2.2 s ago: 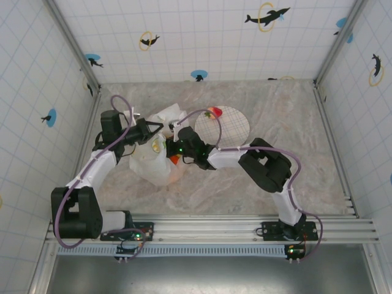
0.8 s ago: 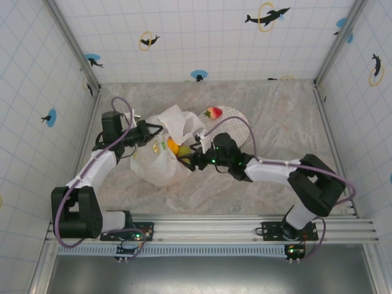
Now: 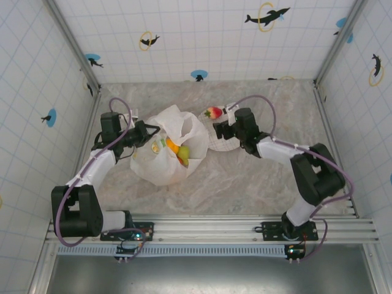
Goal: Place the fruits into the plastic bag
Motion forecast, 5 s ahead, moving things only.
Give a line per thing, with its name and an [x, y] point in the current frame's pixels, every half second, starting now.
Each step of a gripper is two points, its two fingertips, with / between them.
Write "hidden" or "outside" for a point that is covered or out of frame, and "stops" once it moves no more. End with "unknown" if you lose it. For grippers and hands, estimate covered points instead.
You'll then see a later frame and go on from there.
red strawberry: [214, 113] [214, 113] [214, 113] [214, 112] [216, 113] [215, 122] [197, 140] [183, 140] [180, 134] [182, 134] [184, 135]
robot's right gripper: [214, 124]/[232, 117] [208, 121]/[224, 111] [206, 118]/[220, 108] [207, 115]/[217, 107] [208, 115]/[217, 109] [214, 124]/[225, 118] [189, 151]/[197, 141] [177, 144]/[185, 135] [173, 137]/[183, 130] [175, 137]/[188, 130] [184, 142]/[196, 134]

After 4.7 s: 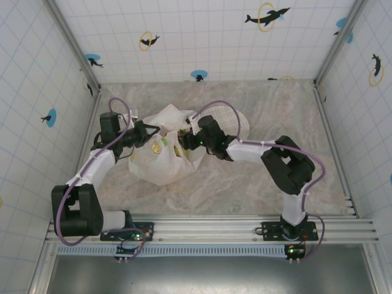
red strawberry: [184, 135] [184, 136] [184, 136] [184, 136] [186, 129] [185, 127] [184, 123] [182, 121] [181, 119] [180, 117] [179, 116]
white plastic bag: [167, 145] [167, 145] [167, 145] [167, 145] [173, 143] [174, 142] [173, 137] [172, 134] [171, 130] [170, 127] [170, 125]
green pear: [181, 150] [181, 150] [181, 150] [181, 150] [188, 147] [188, 148] [186, 144] hidden hidden hidden hidden
robot's left gripper: [159, 129]/[159, 129] [159, 129]/[159, 129] [159, 129]/[159, 129] [159, 129]/[159, 129] [159, 128]/[159, 128] [154, 121]/[154, 121] [148, 111]/[148, 111] [137, 99]/[137, 99] [138, 103]/[138, 103] [140, 110]/[140, 110] [135, 95]/[135, 95]
robot's right gripper: [177, 137]/[190, 130] [193, 145]/[205, 138] [200, 148]/[212, 146] [197, 145]/[202, 146] [198, 139]/[198, 139] [198, 141]/[198, 141] [196, 135]/[196, 135] [180, 119]/[180, 119] [182, 116]/[182, 116] [189, 113]/[189, 113] [183, 98]/[183, 98]

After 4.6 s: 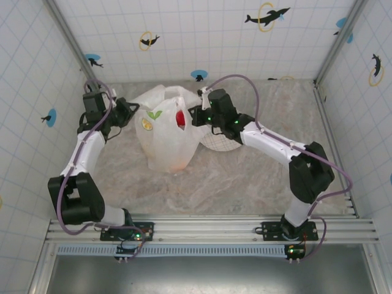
white plastic bag: [170, 127] [170, 124] [170, 122] [169, 119] [170, 116] [175, 117] stops
robot's left gripper: [139, 106]/[139, 106] [134, 95]/[134, 95] [137, 105]/[137, 105] [139, 104]/[139, 104] [139, 101]/[139, 101] [134, 102]/[138, 95] [118, 108]/[129, 96] [117, 144]/[131, 130] [107, 158]/[123, 145] [113, 161]/[133, 155] [114, 156]/[134, 151]
robot's right gripper: [189, 111]/[189, 111] [182, 97]/[182, 97] [187, 100]/[187, 100] [189, 98]/[189, 98] [188, 91]/[188, 91] [190, 92]/[199, 92] [213, 84]/[232, 82] [247, 114]/[270, 114] [266, 137]/[289, 141] [271, 156]/[293, 159] [276, 149]/[297, 153]

